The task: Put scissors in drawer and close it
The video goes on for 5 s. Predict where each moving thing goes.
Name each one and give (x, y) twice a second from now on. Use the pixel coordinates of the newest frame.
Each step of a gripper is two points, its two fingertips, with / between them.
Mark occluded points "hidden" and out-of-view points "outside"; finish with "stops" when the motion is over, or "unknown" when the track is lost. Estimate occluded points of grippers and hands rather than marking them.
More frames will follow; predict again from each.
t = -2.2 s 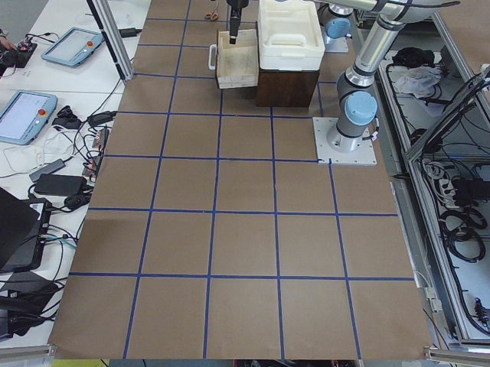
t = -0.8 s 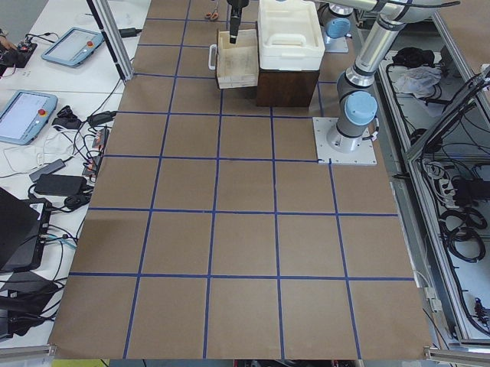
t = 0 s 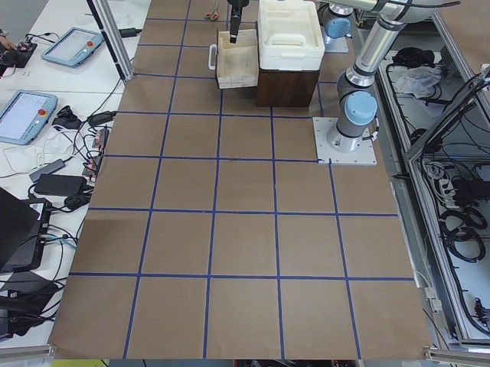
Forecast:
robot's right gripper: outside outside outside outside outside (221, 0)/outside (220, 2)/(206, 1) (219, 6)/(205, 4) (219, 10)/(205, 8) stops

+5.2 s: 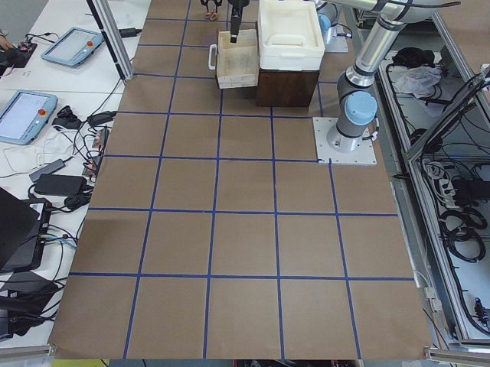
orange-handled scissors: (214, 13) (211, 10) (209, 7) (212, 6) (218, 13) (223, 28) (227, 41) (231, 54) (232, 60) (233, 63) (233, 65)
robot's right gripper: (217, 11)/(207, 10) (213, 8)/(208, 8) (211, 3)/(206, 3) (215, 1)/(209, 1) (222, 9)/(216, 9) (228, 25)/(222, 24) (234, 41)/(228, 40) (237, 51)/(232, 51) (239, 59)/(233, 59) (241, 58)/(230, 57) (237, 43)/(223, 33)

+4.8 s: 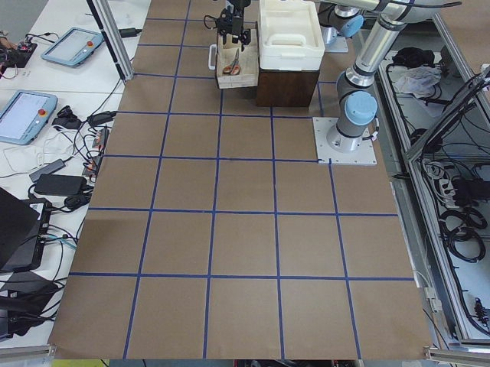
wooden drawer with white handle: (236, 59) (236, 59) (236, 59) (236, 59) (236, 59) (236, 59) (236, 59) (237, 59) (238, 59) (239, 59) (249, 58)
robot's left gripper: (235, 44)/(236, 29) (232, 47)/(234, 32) (217, 55)/(220, 41) (205, 54)/(207, 40) (198, 51)/(197, 38) (195, 58)/(195, 45) (197, 66)/(198, 55) (203, 75)/(203, 64) (207, 75)/(208, 65) (210, 69)/(211, 59) (218, 64)/(219, 53)
robot's right gripper: (242, 53)/(226, 47) (233, 28)/(224, 16) outside outside outside outside stops

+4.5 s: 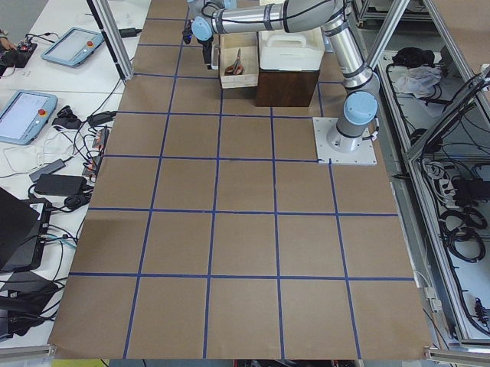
wooden drawer with white handle: (239, 59) (249, 58) (259, 58) (269, 57) (274, 57) stops
robot's left gripper: (210, 69)/(211, 59) (218, 64)/(219, 53) (228, 64)/(228, 53) (239, 65)/(240, 55) (246, 67)/(247, 57) (237, 62)/(237, 52) (229, 46)/(229, 34) (236, 30)/(236, 18) (237, 35)/(236, 22) (236, 46)/(234, 32) (234, 50)/(232, 35)

